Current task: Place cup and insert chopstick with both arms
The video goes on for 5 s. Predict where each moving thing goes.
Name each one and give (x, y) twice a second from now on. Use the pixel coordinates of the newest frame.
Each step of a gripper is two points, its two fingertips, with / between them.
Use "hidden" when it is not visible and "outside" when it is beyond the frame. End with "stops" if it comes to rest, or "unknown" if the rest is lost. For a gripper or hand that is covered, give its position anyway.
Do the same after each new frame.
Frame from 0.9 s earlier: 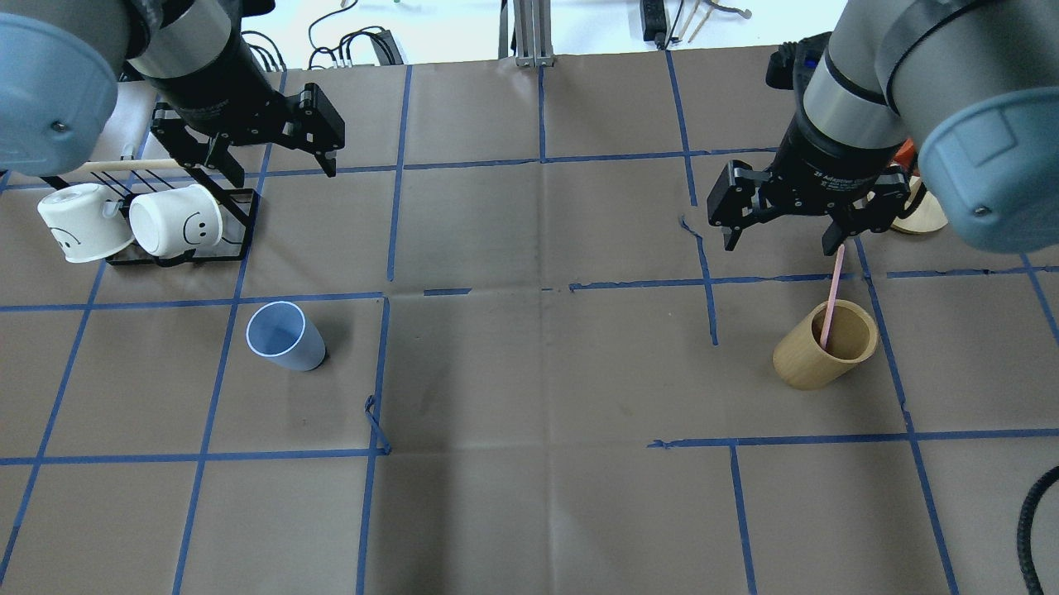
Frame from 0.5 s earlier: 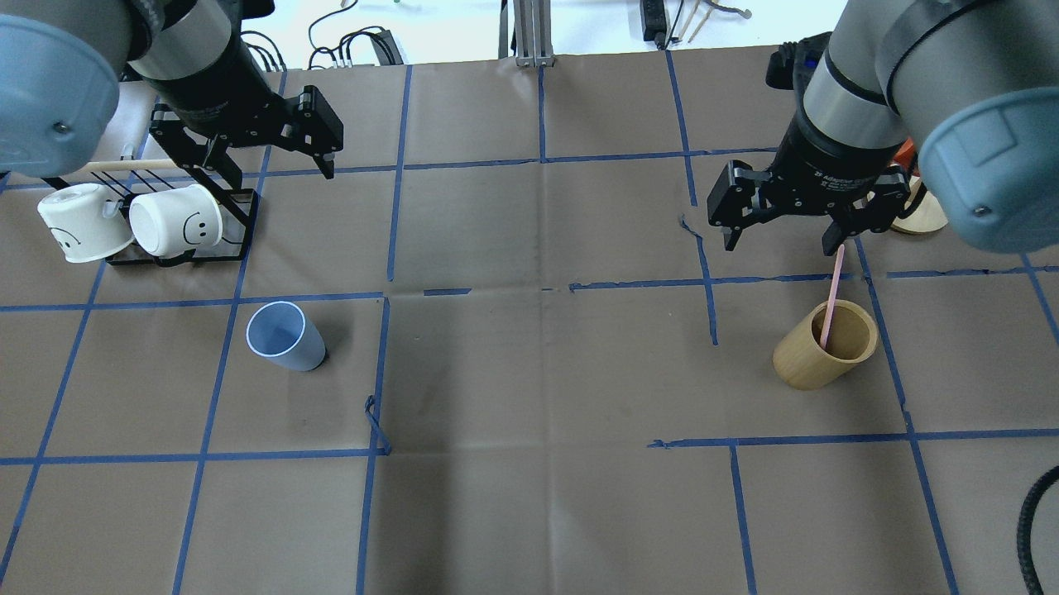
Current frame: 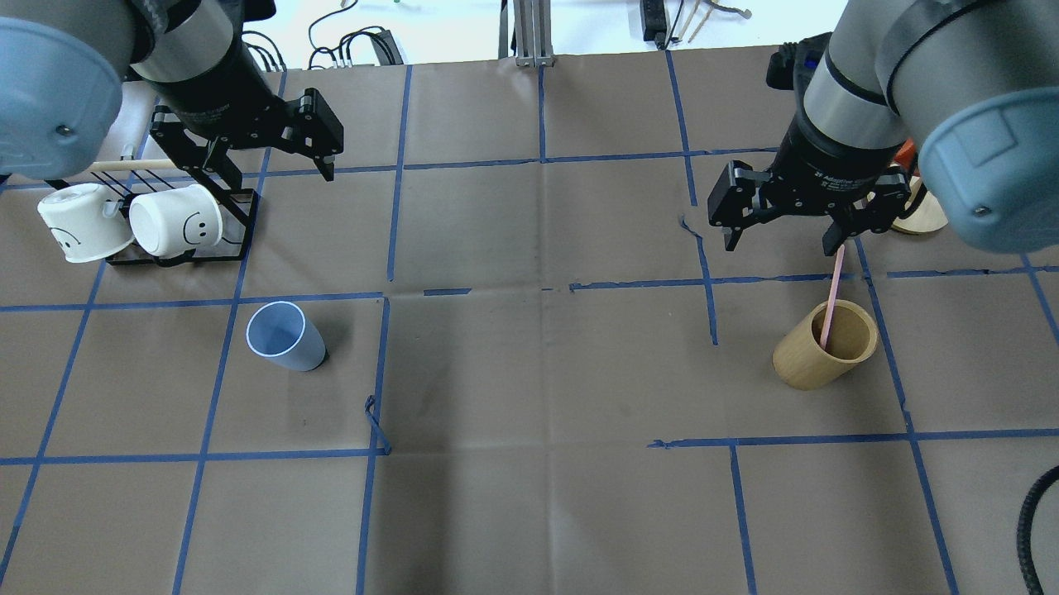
light blue cup: (286, 336) (286, 336) (286, 336) (286, 336) (286, 336) (286, 336) (290, 338) (351, 295) (469, 273) (525, 274) (541, 278)
pink chopstick: (831, 304) (831, 304) (831, 304) (831, 304) (831, 304) (831, 304) (831, 304) (831, 304) (832, 304) (846, 295) (846, 281)
robot's left gripper: (243, 183)/(327, 173) (244, 185)/(328, 175) (239, 191)/(324, 181) (228, 254)/(305, 249) (271, 327)/(329, 325) (297, 352)/(343, 350) (313, 344)/(327, 343) (366, 291)/(370, 291) (508, 260)/(512, 259) (553, 269)/(557, 268) (550, 271)/(563, 269)
robot's right gripper: (732, 244)/(822, 249) (763, 244)/(853, 238) (839, 256)/(924, 245) (823, 276)/(900, 267) (805, 284)/(879, 276) (808, 283)/(870, 276) (811, 272)/(869, 265) (830, 270)/(842, 269) (837, 260)/(842, 259) (860, 224)/(865, 224) (879, 195)/(886, 195)

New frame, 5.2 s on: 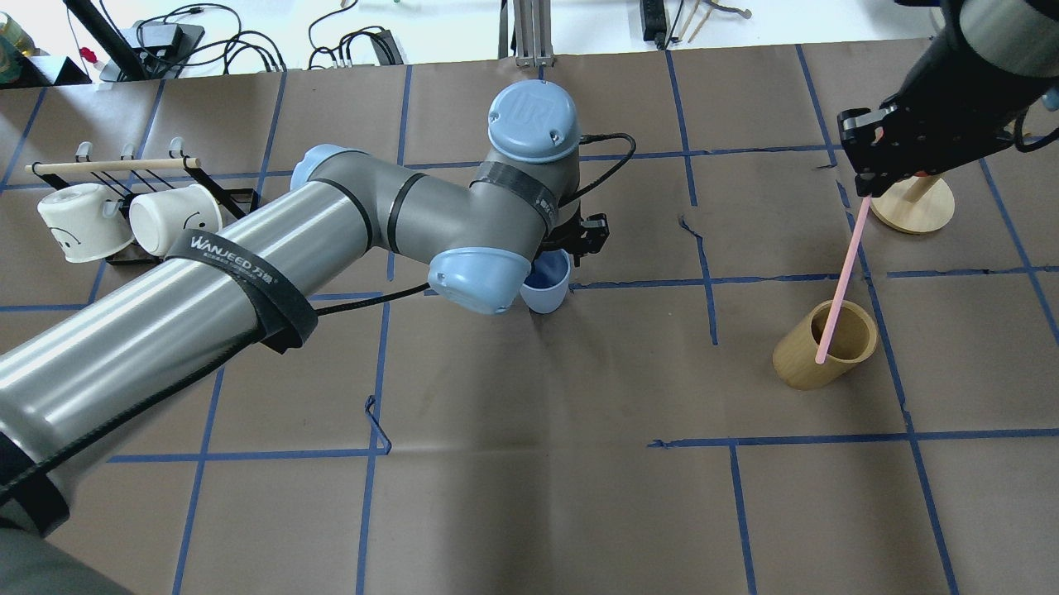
pink chopstick: (844, 276) (811, 262) (779, 247) (733, 233) (644, 222) (556, 210) (543, 219) (547, 229) stops
robot's left gripper: (536, 264)/(568, 259) (468, 206)/(536, 195) (340, 173)/(418, 165) (276, 179)/(356, 176) (270, 180)/(350, 177) stops
robot's right gripper: (864, 189)/(870, 189) (816, 176)/(823, 176) (806, 171)/(813, 171) (689, 124)/(695, 124) (575, 118)/(580, 118) (549, 136)/(554, 137) (551, 156)/(556, 156) (554, 173)/(559, 174) (535, 160)/(579, 166) (568, 128)/(649, 131) (696, 161)/(787, 166)

